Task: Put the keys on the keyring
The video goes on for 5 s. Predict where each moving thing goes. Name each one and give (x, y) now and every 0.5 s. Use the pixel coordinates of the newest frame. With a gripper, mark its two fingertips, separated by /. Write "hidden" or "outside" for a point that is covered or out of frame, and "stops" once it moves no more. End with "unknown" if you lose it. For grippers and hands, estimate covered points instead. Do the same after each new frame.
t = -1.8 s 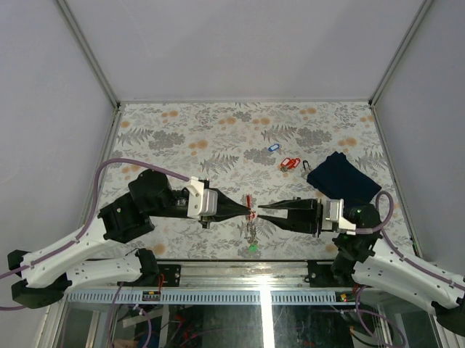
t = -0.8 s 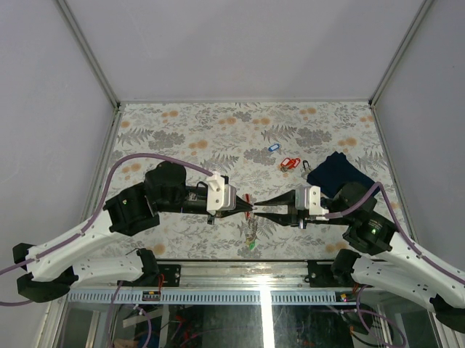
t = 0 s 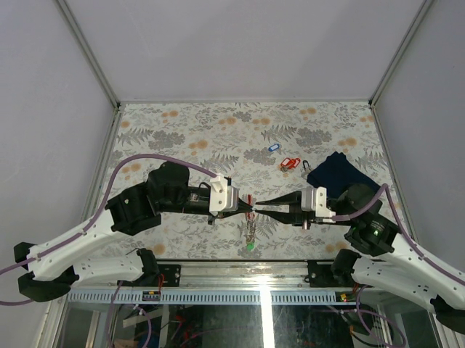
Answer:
metal keyring holder with red handle: (250, 220) (250, 220) (253, 219) (266, 222) (274, 224) (277, 220) (282, 216) (283, 220) (283, 224) (285, 226) (288, 225)
robot's left gripper: (254, 210)/(254, 210) (254, 210)/(254, 210) (253, 203)/(253, 213) (239, 187)/(248, 199) (233, 198)/(246, 210) (231, 196)/(245, 207) (233, 198)/(244, 203) (241, 193)/(251, 195) (242, 204)/(249, 205) (244, 205)/(247, 205) (247, 206)/(247, 206)
robot's right gripper: (254, 209)/(255, 203) (252, 208)/(252, 205) (253, 207)/(253, 207) (274, 211)/(274, 211) (279, 214)/(279, 214) (275, 216)/(275, 216) (285, 209)/(285, 209) (290, 212)/(290, 212) (291, 214)/(291, 214) stops

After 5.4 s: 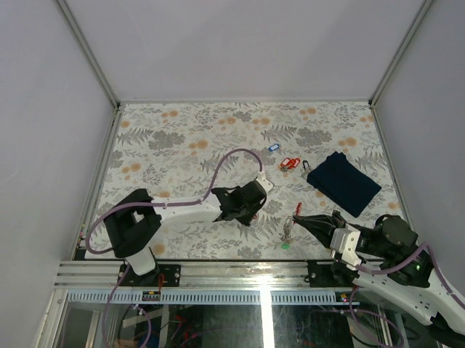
metal keyring holder with red handle: (291, 225) (283, 226) (285, 227) (288, 227) (281, 228) (283, 230) (285, 230) (283, 230) (283, 230) (276, 226) (267, 221)
key with red tag: (254, 217) (254, 216) hidden hidden hidden hidden hidden hidden hidden hidden (238, 196)
robot's left gripper: (246, 214)/(250, 217) (248, 198)/(266, 202) (239, 206)/(256, 209) (228, 214)/(239, 216) (244, 205)/(255, 208) (243, 208)/(249, 210) (241, 209)/(246, 211) (241, 209)/(244, 211) (241, 210)/(241, 210) (239, 202)/(240, 202) (239, 192)/(239, 193)
robot's right gripper: (292, 217)/(292, 217) (290, 218)/(290, 218) (291, 219)/(291, 219) (290, 219)/(290, 219) (288, 221)/(288, 221) (287, 222)/(287, 222) (287, 222)/(287, 222) (287, 222)/(287, 222) (286, 222)/(286, 222) (285, 220)/(285, 220) (270, 213)/(270, 213)

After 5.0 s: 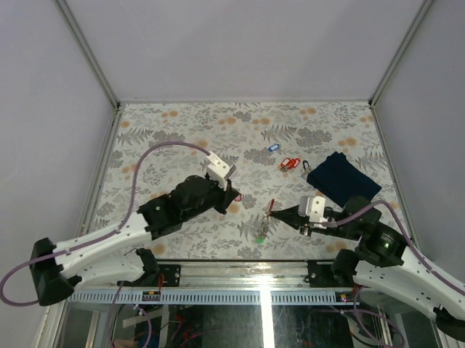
metal keyring holder with red handle: (266, 220) (246, 220) (242, 221) (244, 228) (246, 228) (246, 229) (246, 226) (245, 224) (246, 227) stops
key with red tag: (238, 196) (238, 191) (232, 195) (229, 202) (232, 211) (236, 216) (239, 216) (238, 217) (237, 218) (239, 217) (241, 216)
robot's left gripper: (238, 192)/(239, 192) (238, 186)/(238, 186) (234, 188)/(235, 188) (231, 197)/(231, 198) (236, 207)/(236, 207) (241, 208)/(241, 208) stops
robot's right gripper: (269, 213)/(269, 213) (251, 207)/(251, 207) (245, 210)/(245, 210) (245, 214)/(245, 214) (250, 215)/(250, 215) (248, 212)/(248, 212) (249, 212)/(249, 212) (246, 211)/(246, 211) (247, 211)/(247, 211) (249, 213)/(249, 213) (250, 214)/(250, 214)

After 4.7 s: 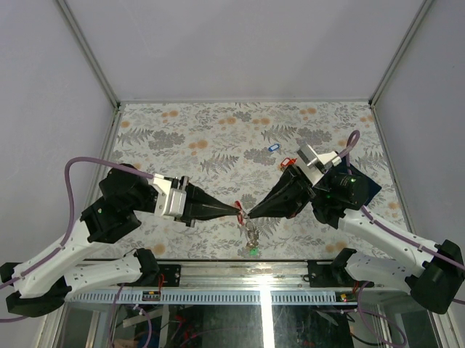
robot's right gripper: (250, 213)/(250, 213) (249, 214)/(249, 214) (249, 213)/(249, 213) (249, 213)/(249, 213) (249, 212)/(249, 212) (250, 212)/(250, 212) (250, 210)/(250, 210) (249, 209)/(249, 209) (250, 209)/(250, 209) (251, 206)/(251, 206) (253, 202)/(253, 202)

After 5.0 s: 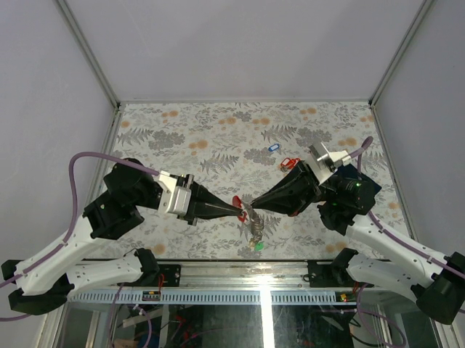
metal keyring holder with red handle: (251, 219) (252, 214) (253, 211) (254, 207) (258, 203) (257, 201) (258, 201) (259, 202) (259, 202) (258, 203) (249, 200)
key with red tag: (242, 215) (245, 211) (247, 205) (250, 200) (255, 196) (254, 196) (254, 196) (254, 196) (255, 196) (253, 196) (244, 196)
robot's left gripper: (244, 215)/(244, 215) (247, 209)/(247, 209) (249, 206)/(249, 206) (253, 200)/(252, 207) (244, 197)/(243, 210) (252, 184)/(253, 196) (255, 180)/(257, 190) (257, 181)/(257, 186) (260, 183)/(260, 184) (260, 185)/(260, 185) (251, 185)/(251, 185)
robot's right gripper: (253, 201)/(253, 201) (254, 193)/(254, 193) (255, 189)/(255, 189) (255, 185)/(255, 185) (264, 183)/(264, 183) (261, 182)/(261, 182) (262, 182)/(262, 182) (261, 182)/(261, 182) (261, 183)/(261, 183) (261, 185)/(261, 180) (263, 191)/(264, 178)

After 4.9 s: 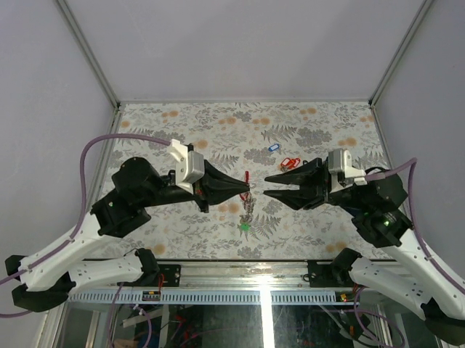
metal keyring holder with red handle: (248, 199) (254, 207) (245, 220) (243, 213) (248, 219) (244, 219) (244, 213) (248, 215) (244, 204) stops
key with red tag: (243, 195) (246, 201) (241, 209) (238, 212) (239, 211) (238, 211) (239, 210) (241, 208) (241, 195) (242, 192) (245, 192)
robot's left gripper: (251, 186)/(251, 186) (253, 191)/(253, 192) (249, 202)/(249, 203) (246, 205)/(246, 205) (245, 203)/(245, 204) (246, 203)/(246, 204) (246, 202)/(246, 203) (245, 196)/(246, 202) (232, 191)/(235, 202) (238, 180)/(241, 190) (247, 187)/(249, 192)
robot's right gripper: (263, 190)/(264, 178) (257, 202)/(257, 188) (254, 203)/(254, 191) (250, 204)/(249, 195) (253, 204)/(252, 195) (248, 203)/(247, 198) (246, 203)/(246, 200) (247, 198)/(247, 198) (248, 187)/(248, 187) stops

